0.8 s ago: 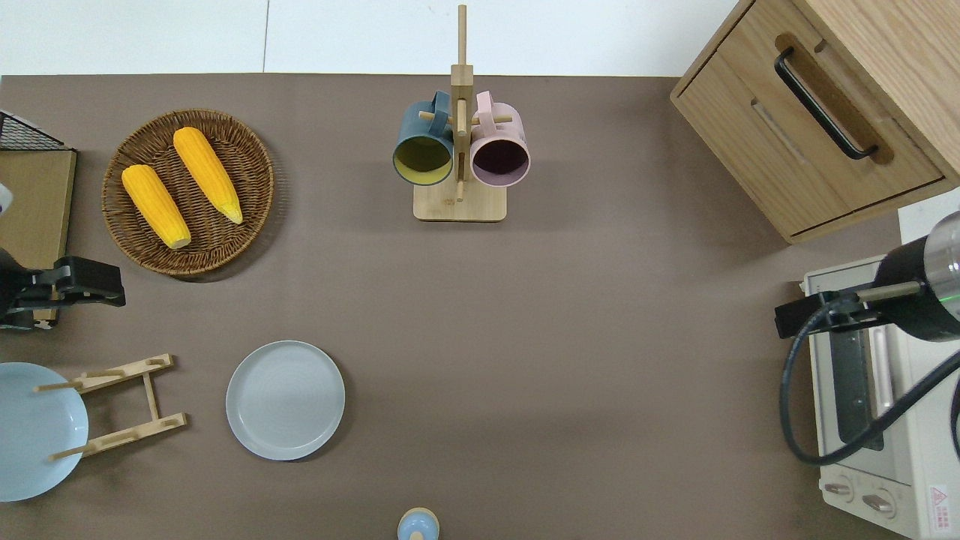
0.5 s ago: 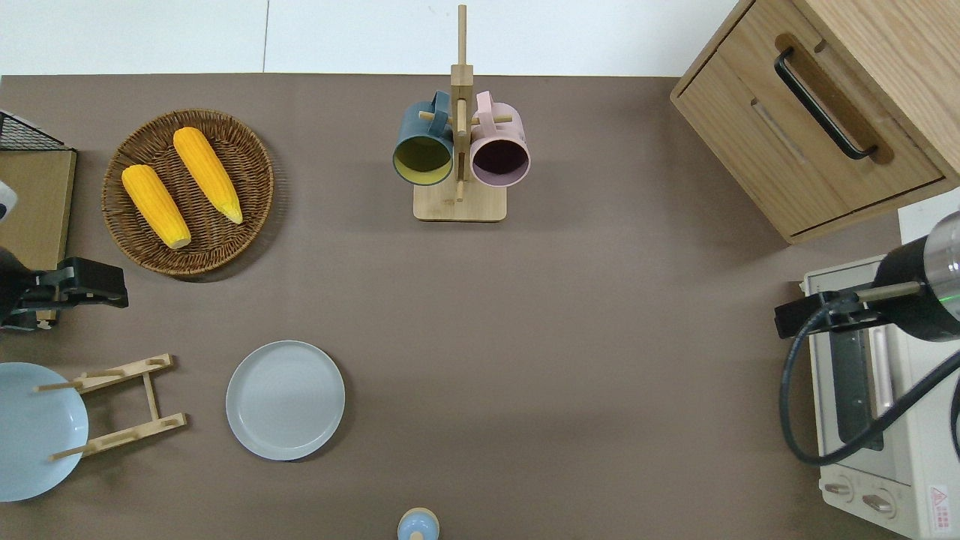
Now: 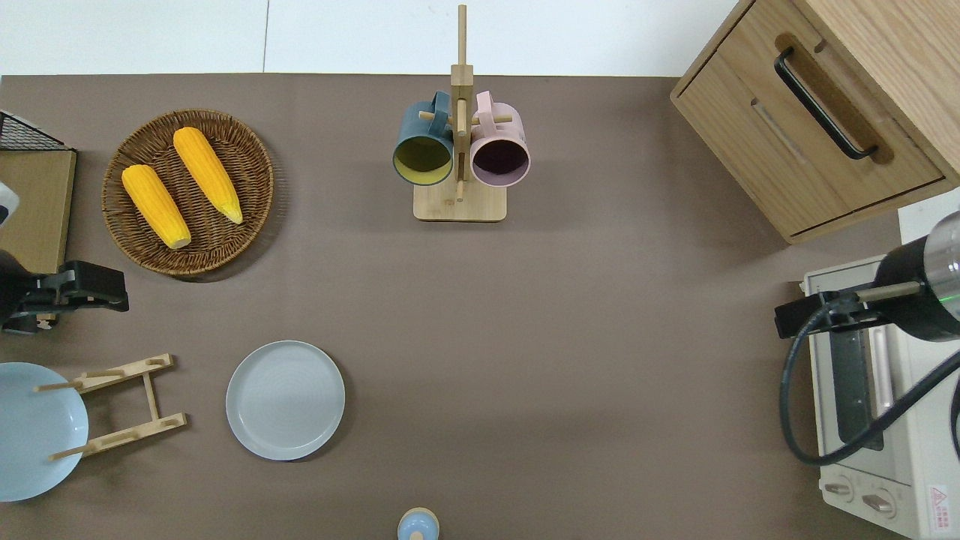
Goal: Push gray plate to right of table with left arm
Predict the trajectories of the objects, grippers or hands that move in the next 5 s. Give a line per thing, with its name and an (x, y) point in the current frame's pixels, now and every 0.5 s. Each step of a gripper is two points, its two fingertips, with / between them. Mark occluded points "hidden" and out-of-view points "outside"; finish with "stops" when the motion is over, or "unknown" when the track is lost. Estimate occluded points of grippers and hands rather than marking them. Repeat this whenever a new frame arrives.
gray plate: (285, 401) (285, 401) (285, 401) (285, 401) (285, 401) (285, 401) (288, 398) (291, 393) (293, 390) (331, 376) (409, 372)
robot's left gripper: (123, 304)/(37, 325) (133, 333)/(50, 353) (162, 375)/(86, 395) (198, 400)/(131, 418) (223, 402)/(164, 419) (249, 394)/(196, 411) (257, 397)/(230, 406) (243, 399)/(240, 401) (242, 399)/(241, 400) (272, 394)/(270, 395) (363, 391)/(362, 391)

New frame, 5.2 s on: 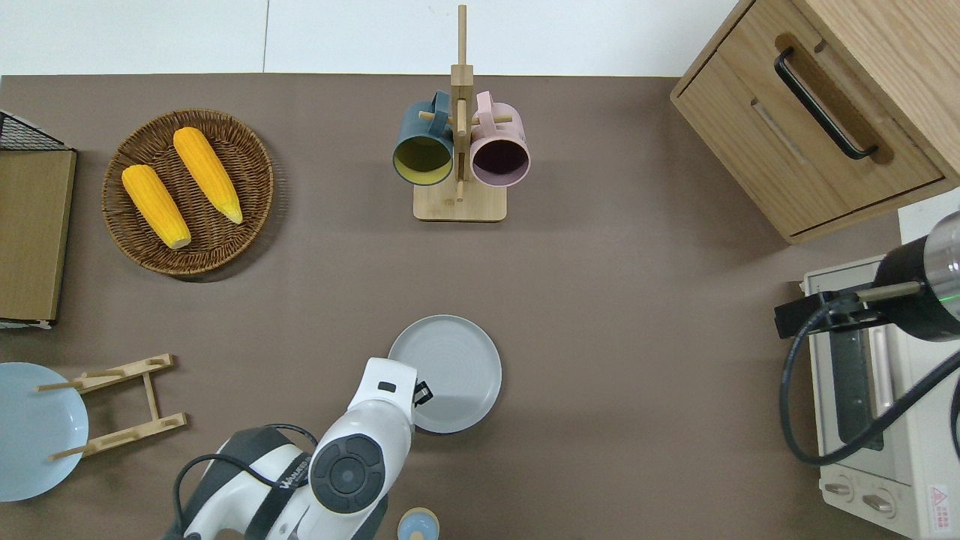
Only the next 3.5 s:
gray plate: (444, 374) (504, 381) (545, 375) stops
robot's left gripper: (396, 399)/(395, 399) (461, 408)/(460, 409) (501, 401)/(499, 402) (503, 388)/(470, 408) (484, 371)/(435, 397) (398, 352)/(335, 376) (257, 321)/(182, 342) (163, 310)/(82, 328)

